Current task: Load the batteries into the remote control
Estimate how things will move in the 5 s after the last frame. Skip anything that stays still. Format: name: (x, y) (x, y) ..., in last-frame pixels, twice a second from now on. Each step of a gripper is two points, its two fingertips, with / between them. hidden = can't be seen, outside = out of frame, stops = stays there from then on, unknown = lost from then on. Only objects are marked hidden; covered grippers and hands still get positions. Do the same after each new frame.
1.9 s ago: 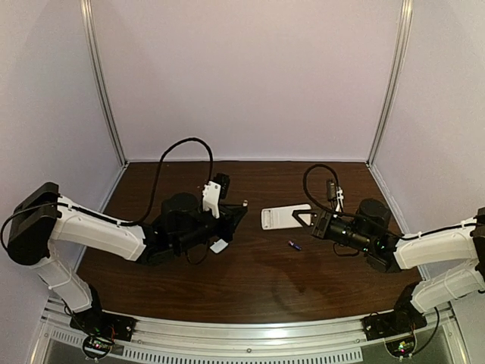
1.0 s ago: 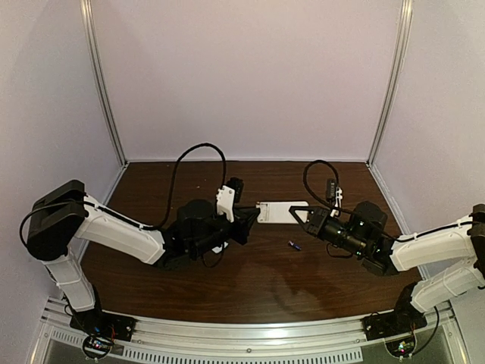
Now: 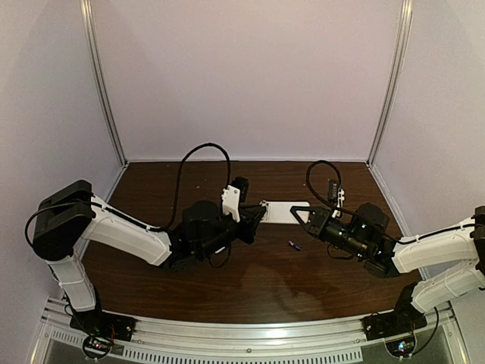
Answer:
white remote control: (284, 212) (285, 213) (285, 213) (284, 217) (281, 224) (279, 230) (277, 233) (277, 235) (277, 236) (278, 234) (275, 237)
gold and black battery: (264, 205) (264, 206) (264, 207) hidden (258, 226) (255, 233) (253, 238) (253, 239) (255, 240) (258, 239) (255, 242)
left gripper: (266, 210)/(265, 206) (267, 211)/(266, 207) (268, 212)/(267, 208) (271, 212)/(252, 199) (260, 220)/(250, 202) (252, 234)/(250, 220) (251, 234)/(249, 224) (252, 235)/(251, 226) (253, 237)/(254, 228) (248, 225)/(241, 211) (243, 238)/(232, 217)
right gripper: (290, 209)/(293, 213) (291, 210)/(293, 213) (291, 210)/(293, 214) (290, 213)/(293, 217) (288, 220)/(290, 224) (286, 225)/(289, 229) (285, 228)/(287, 232) (284, 230)/(286, 233) (283, 231)/(286, 234) (285, 229)/(287, 233) (282, 232)/(284, 235)

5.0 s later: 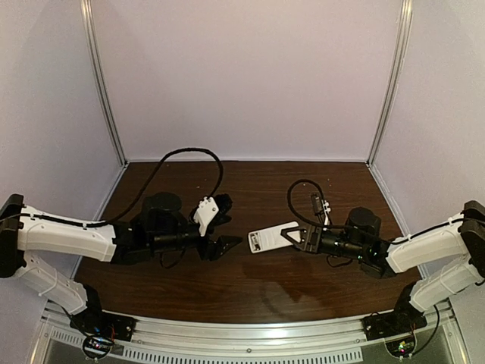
white remote control: (274, 237) (279, 223) (282, 232) (281, 227) (284, 226) (286, 226) (284, 228) (280, 233) (280, 236) (278, 252) (276, 268)
gold and black battery: (255, 243) (262, 228) (263, 245) (246, 253) (240, 255) (235, 257) stops
left gripper: (242, 240)/(231, 218) (242, 234)/(234, 226) (233, 238)/(232, 233) (230, 246)/(229, 240) (230, 253)/(229, 247) (230, 260)/(228, 254) (240, 254)/(235, 247) (257, 236)/(250, 229) (261, 232)/(258, 229) (261, 243)/(260, 240) (260, 254)/(262, 250)
right gripper: (281, 232)/(283, 236) (280, 221)/(284, 225) (277, 235)/(282, 235) (277, 233)/(281, 230) (282, 229)/(286, 229) (287, 225)/(291, 227) (288, 226)/(291, 230) (285, 231)/(288, 235) (287, 236)/(291, 237) (293, 249)/(303, 244) (300, 262)/(316, 251)

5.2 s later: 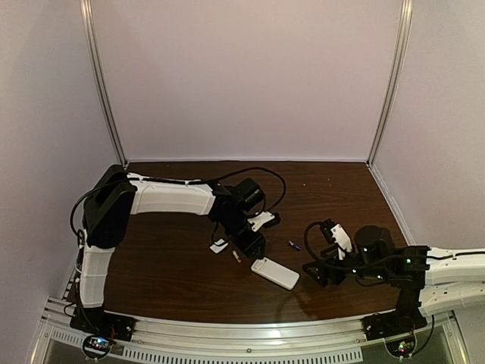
left gripper: (260, 258)/(263, 254) (250, 253)/(254, 249) (235, 249)/(239, 245) (233, 255)/(241, 251) (234, 258)/(240, 256) (232, 257)/(237, 255) (232, 258)/(237, 256) (239, 264)/(243, 261) (245, 271)/(250, 266) (250, 273)/(254, 268) (251, 273)/(254, 268)
right gripper: (302, 267)/(320, 253) (292, 275)/(306, 261) (280, 283)/(293, 268) (276, 286)/(288, 270) (275, 287)/(286, 271) (274, 288)/(284, 271) stops

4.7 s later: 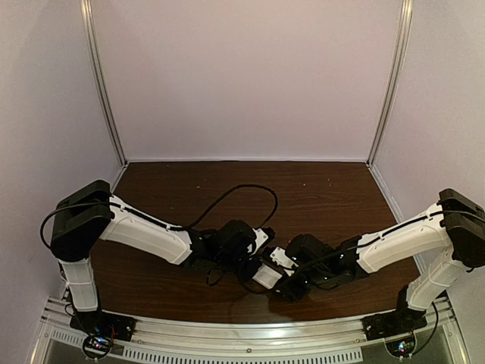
left gripper: (251, 273)/(255, 268) (250, 273)/(254, 268) (249, 273)/(253, 268) (246, 274)/(250, 269) (242, 277)/(249, 266) (244, 275)/(251, 266) (245, 275)/(251, 268) (246, 275)/(252, 268) (247, 274)/(252, 268) (249, 273)/(253, 268) (251, 273)/(255, 268)

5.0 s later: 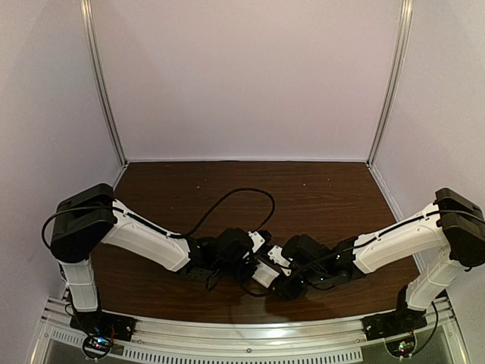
white remote control: (268, 277) (268, 278) (269, 278) (268, 283) (257, 284) (257, 287) stops
gold and black battery: hidden hidden (254, 267) (251, 275) (240, 277) (239, 281) stops
left gripper: (251, 273)/(255, 268) (251, 274)/(255, 268) (243, 278)/(251, 268) (242, 252)/(236, 241) (237, 269)/(237, 260) (244, 271)/(244, 266) (245, 274)/(247, 271) (244, 277)/(246, 274) (243, 280)/(245, 277) (242, 283)/(244, 280) (245, 270)/(246, 266)
right gripper: (270, 289)/(280, 273) (271, 290)/(280, 273) (271, 290)/(281, 274) (274, 296)/(282, 279) (266, 297)/(272, 279) (265, 299)/(272, 281) stops

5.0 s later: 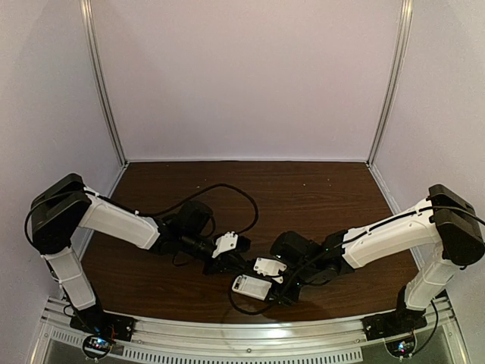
white remote control: (256, 288) (256, 288) (256, 288) (256, 288) (256, 289) (257, 290) (261, 289) (266, 288) (272, 283) stops
gold and black battery: (238, 283) (238, 283) (238, 283) (238, 284) (238, 285) (239, 285) (242, 285) (248, 284) (254, 279) stops
left gripper: (245, 270)/(246, 265) (245, 274)/(246, 270) (245, 275)/(246, 271) (244, 276)/(246, 273) (243, 279)/(246, 275) (243, 280)/(246, 277) (247, 280)/(249, 277) (251, 278)/(254, 275) (257, 274)/(259, 271) (259, 273)/(261, 270) (254, 274)/(257, 270)
right gripper: (265, 300)/(271, 283) (265, 300)/(271, 283) (265, 300)/(271, 283) (265, 300)/(271, 283) (265, 301)/(271, 283) (266, 301)/(272, 284) (270, 301)/(275, 283) (275, 300)/(280, 282) (281, 294)/(286, 277) stops

